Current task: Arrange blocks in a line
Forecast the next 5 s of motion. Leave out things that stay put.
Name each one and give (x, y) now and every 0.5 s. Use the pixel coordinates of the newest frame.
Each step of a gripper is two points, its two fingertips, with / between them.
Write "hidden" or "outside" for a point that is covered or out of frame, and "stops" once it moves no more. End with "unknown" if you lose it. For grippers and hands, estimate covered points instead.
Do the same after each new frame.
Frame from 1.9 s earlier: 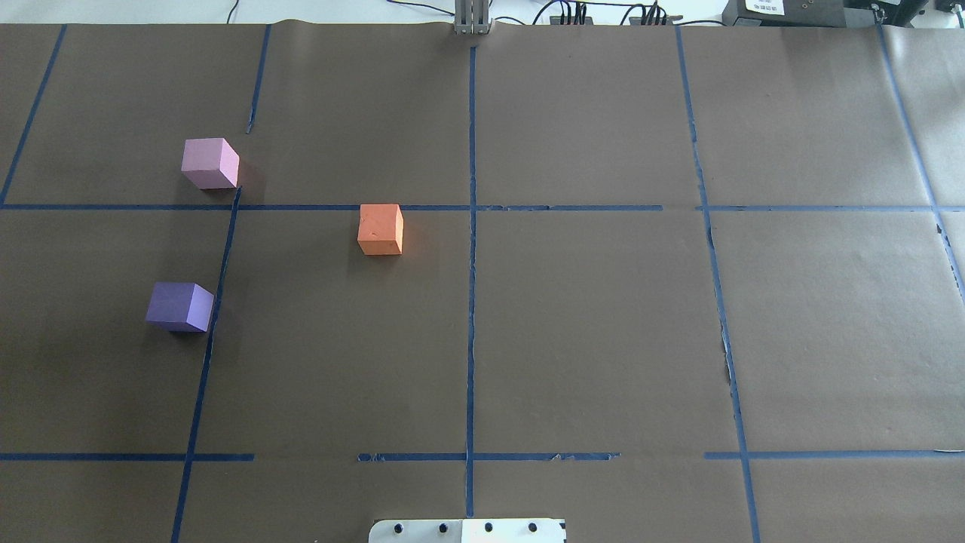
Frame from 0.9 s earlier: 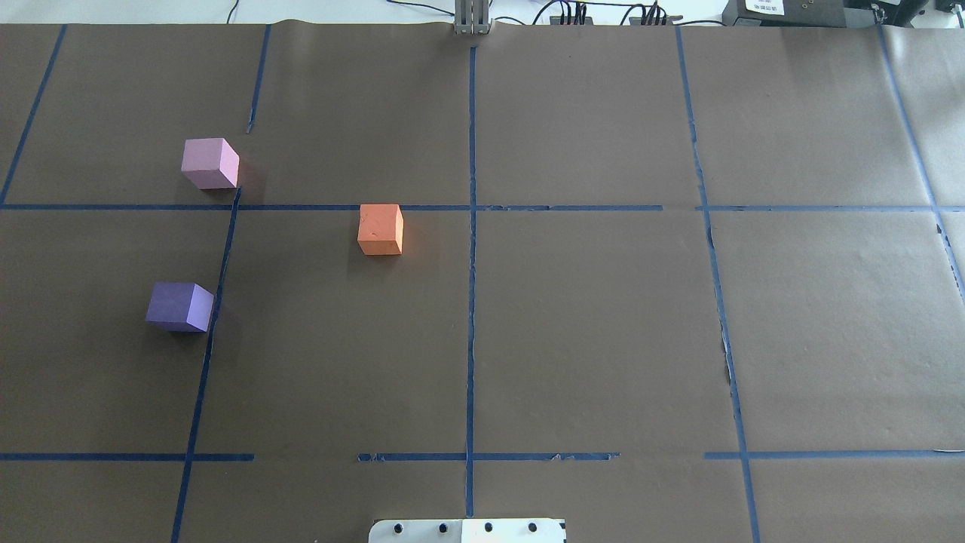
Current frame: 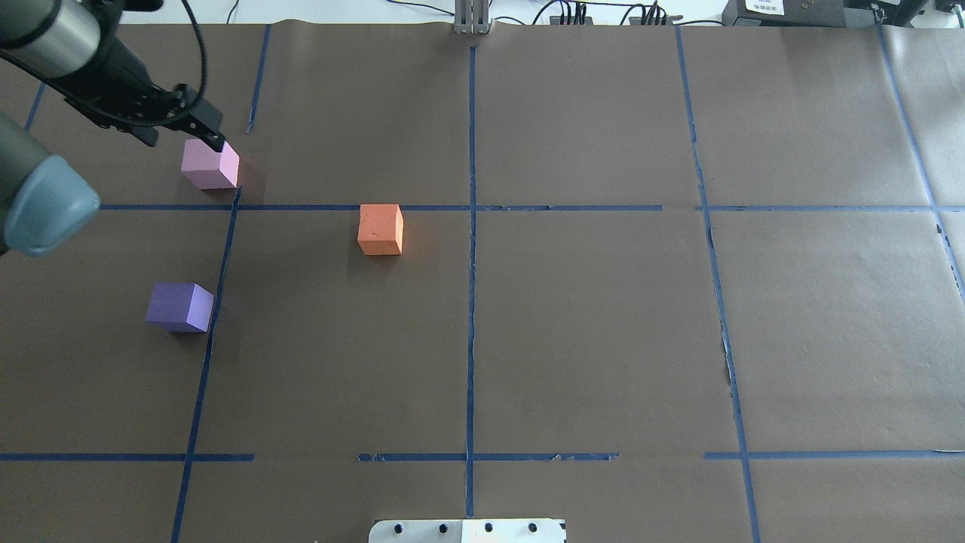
orange block: (380, 229) (380, 229) (380, 229) (380, 229) (380, 229) (379, 228) (376, 217) (333, 220) (275, 216) (236, 195) (218, 201)
robot's left gripper: (155, 140)/(217, 146) (273, 194)/(331, 203) (322, 205)/(380, 208) (343, 213)/(399, 214) (348, 223)/(402, 223) (356, 239)/(407, 240) (367, 233)/(401, 232) (323, 234)/(355, 234) (246, 229)/(279, 233) (217, 203)/(248, 207) (182, 210)/(212, 215)

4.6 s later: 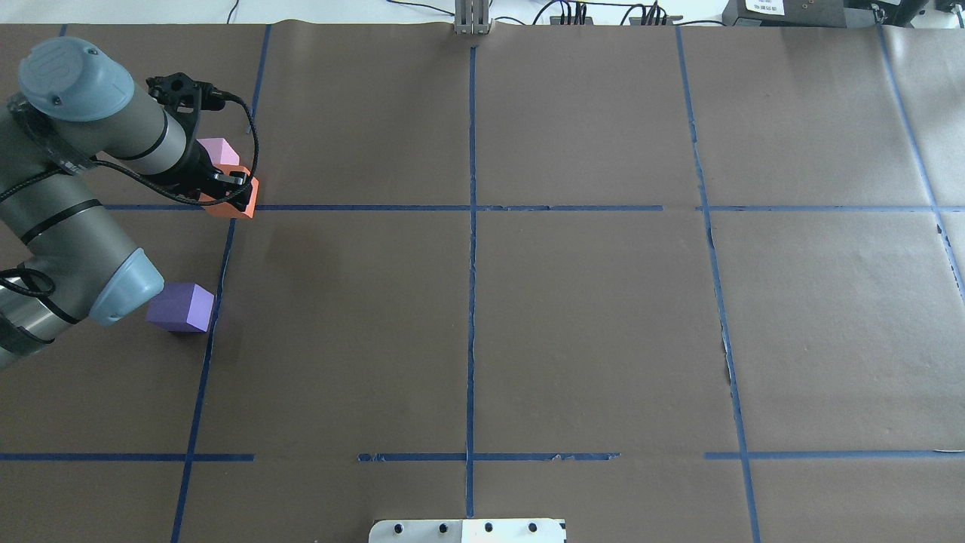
orange block: (231, 192) (215, 202) (200, 213) (186, 223) (191, 225) (194, 228) stops
robot's left gripper: (211, 202)/(243, 206) (179, 212)/(209, 217) (167, 226)/(197, 229) (168, 232)/(198, 233) (172, 233)/(202, 235) (175, 235)/(204, 237) (166, 235)/(214, 238) (165, 232)/(218, 236) (140, 197)/(196, 201) outside/(58, 145) outside

